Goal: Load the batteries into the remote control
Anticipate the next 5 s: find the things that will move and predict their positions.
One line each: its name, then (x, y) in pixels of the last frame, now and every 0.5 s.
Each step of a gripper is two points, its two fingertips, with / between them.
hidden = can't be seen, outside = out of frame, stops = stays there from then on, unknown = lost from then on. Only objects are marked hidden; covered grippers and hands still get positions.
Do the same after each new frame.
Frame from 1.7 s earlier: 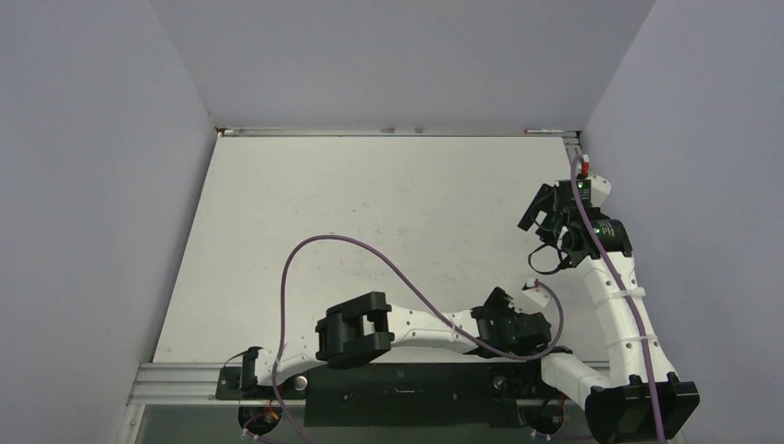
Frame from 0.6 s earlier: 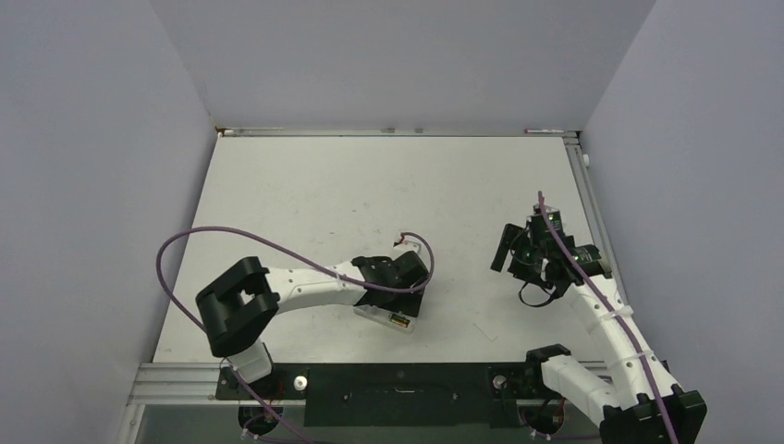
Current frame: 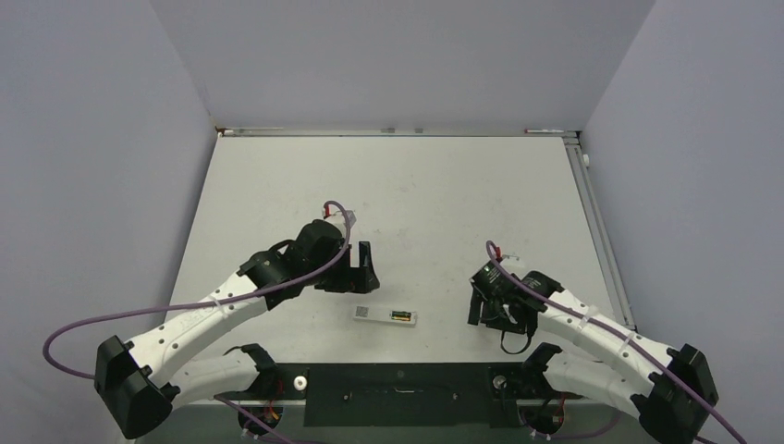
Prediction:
robot's left gripper: (347, 281)/(378, 283) (340, 294)/(371, 297) (339, 295)/(369, 299) (338, 296)/(368, 300) (337, 296)/(367, 299) (338, 298)/(368, 301) (340, 314)/(371, 310) (360, 335)/(388, 323) (374, 305)/(401, 294) (376, 303)/(403, 295) (370, 309)/(398, 301)
robot's right gripper: (475, 322)/(502, 328) (471, 330)/(499, 335) (470, 323)/(499, 329) (460, 332)/(487, 335) (431, 330)/(457, 333) (429, 305)/(456, 307) (447, 288)/(477, 284) (452, 306)/(482, 301) (453, 315)/(482, 312) (447, 317)/(471, 313) (445, 319)/(465, 316)

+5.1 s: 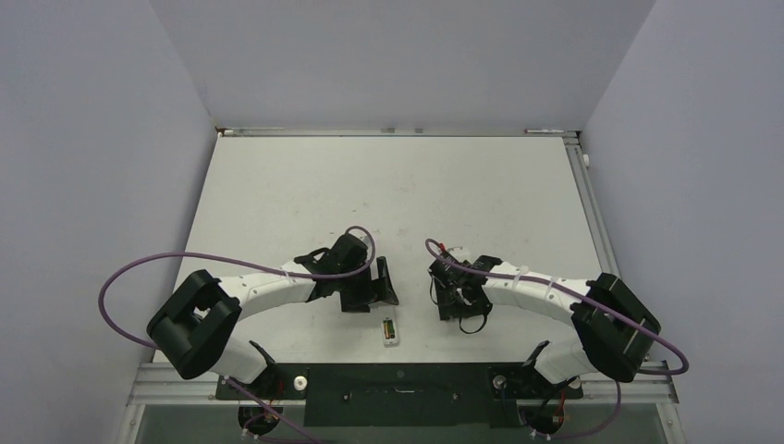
robot's left gripper: (370, 308)/(397, 301) (366, 309)/(394, 302) (366, 309)/(394, 302) (362, 312)/(389, 305) (358, 311)/(385, 306) (357, 313)/(385, 308) (357, 314)/(385, 308) (358, 314)/(385, 309) (358, 314)/(386, 309) (357, 312)/(385, 306) (346, 294)/(374, 292)
robot's right gripper: (447, 317)/(466, 314) (452, 312)/(464, 311) (454, 311)/(462, 310) (457, 313)/(462, 312) (451, 313)/(470, 312) (456, 310)/(474, 310) (456, 312)/(470, 312) (459, 312)/(467, 311) (461, 312)/(468, 312) (446, 313)/(453, 312) (421, 318)/(428, 318)

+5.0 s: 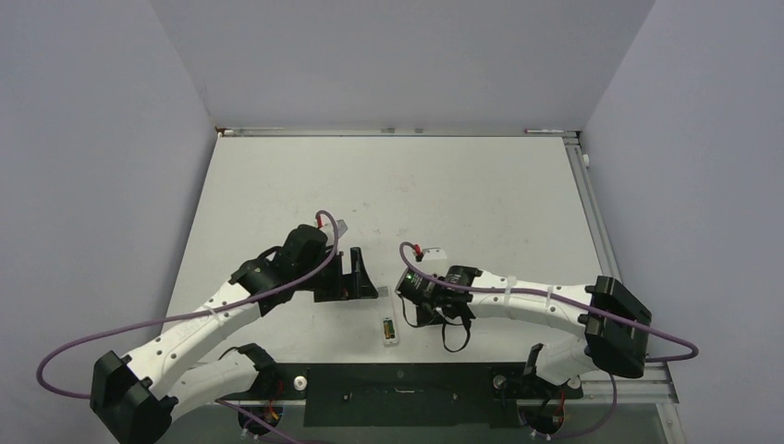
robot's left gripper: (349, 296)/(377, 293) (338, 297)/(367, 298) (343, 299)/(371, 300) (345, 300)/(373, 301) (344, 300)/(373, 302) (344, 300)/(372, 301) (344, 303)/(372, 304) (361, 322)/(382, 319) (368, 335)/(384, 330) (376, 333)/(386, 329) (380, 334)/(381, 334)
robot's right gripper: (423, 318)/(429, 317) (434, 329)/(454, 329) (466, 342)/(494, 346) (467, 342)/(487, 346) (473, 343)/(480, 345) (460, 341)/(467, 342) (435, 359)/(442, 358) (406, 351)/(413, 348) (391, 345)/(397, 341) (384, 343)/(390, 339) (381, 341)/(387, 337)

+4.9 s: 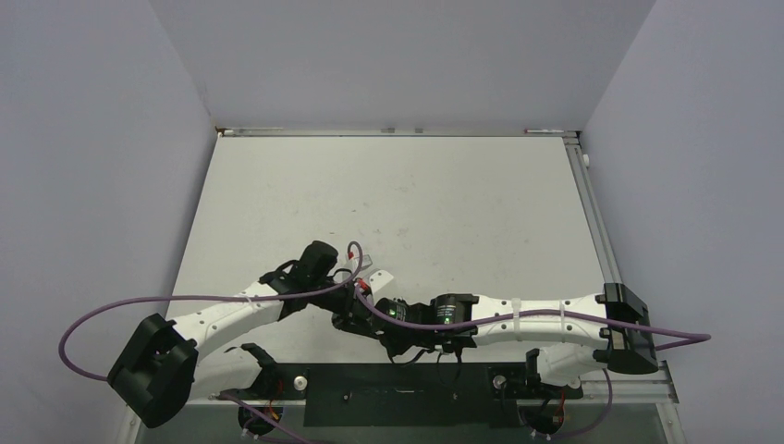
robot's left gripper: (380, 335)/(381, 334) (381, 332)/(382, 331) (379, 333)/(379, 332) (377, 335)/(378, 334) (366, 326)/(372, 310) (352, 300)/(362, 301) (353, 331)/(362, 342) (363, 330)/(369, 337) (363, 342)/(367, 349) (365, 342)/(370, 347) (368, 336)/(371, 338)
robot's right gripper: (382, 341)/(387, 337) (379, 347)/(399, 327) (381, 350)/(392, 327) (390, 337)/(391, 333) (397, 330)/(398, 326) (387, 352)/(387, 349) (384, 360)/(384, 358) (377, 357)/(377, 356) (378, 344)/(378, 343) stops

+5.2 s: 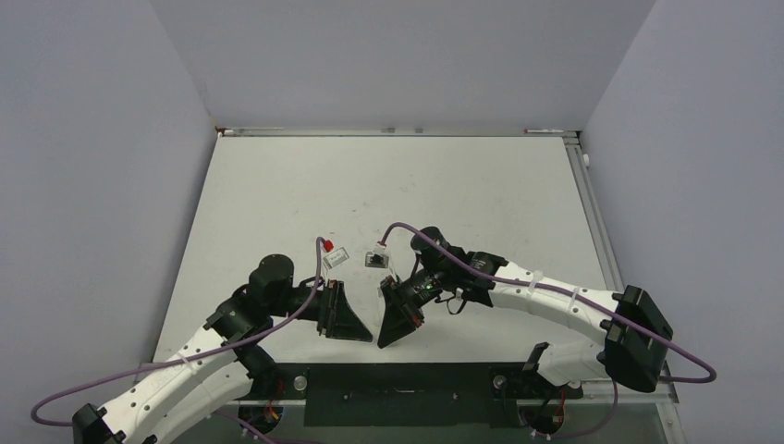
small white battery cover: (375, 337) (376, 331) (375, 303) (362, 279) (363, 277) (375, 265) (389, 253) (399, 261) (380, 291) (371, 294) (369, 294)
robot's left gripper: (371, 334)/(373, 336) (373, 331)/(373, 331) (369, 306)/(369, 305) (358, 282)/(358, 282) (355, 281)/(355, 281) (354, 280)/(353, 280) (360, 285)/(359, 281) (370, 301)/(373, 294) (377, 306)/(378, 302) stops
robot's right gripper: (378, 345)/(378, 344) (379, 345)/(381, 336) (382, 311)/(392, 304) (370, 291)/(378, 292) (358, 266)/(364, 269) (352, 266)/(356, 268) (371, 251)/(372, 253) (395, 253)/(396, 253) (376, 283)/(377, 283) (365, 290)/(366, 290) (364, 290)/(365, 290)

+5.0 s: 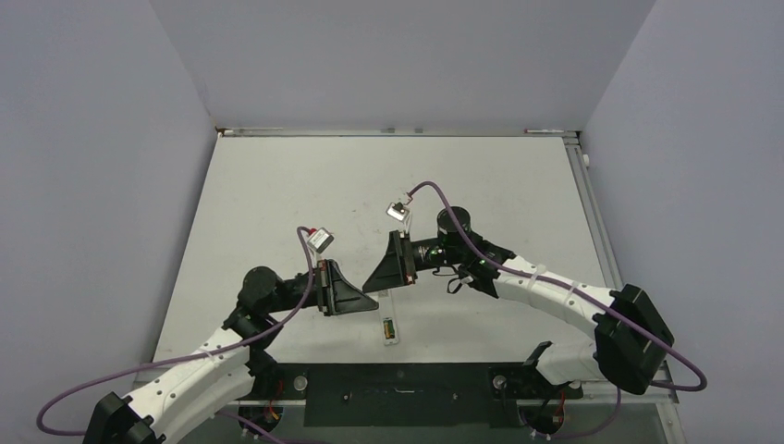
small white battery cover: (369, 294) (353, 265) (340, 259) (342, 266) hidden hidden hidden hidden hidden hidden hidden
robot's left gripper: (378, 302)/(378, 302) (364, 275)/(364, 275) (352, 266)/(352, 265) (358, 281)/(358, 280) (388, 328)/(389, 327) (397, 329)/(398, 328) (398, 327)/(400, 324) (398, 330)/(400, 327) stops
robot's right gripper: (363, 289)/(366, 289) (382, 280)/(393, 273) (369, 280)/(385, 273) (388, 289)/(405, 281) (405, 301)/(422, 293) (407, 306)/(424, 298) (408, 308)/(425, 300) (409, 309)/(425, 301) (409, 311)/(424, 303) (408, 327)/(422, 320) (405, 335)/(418, 329)

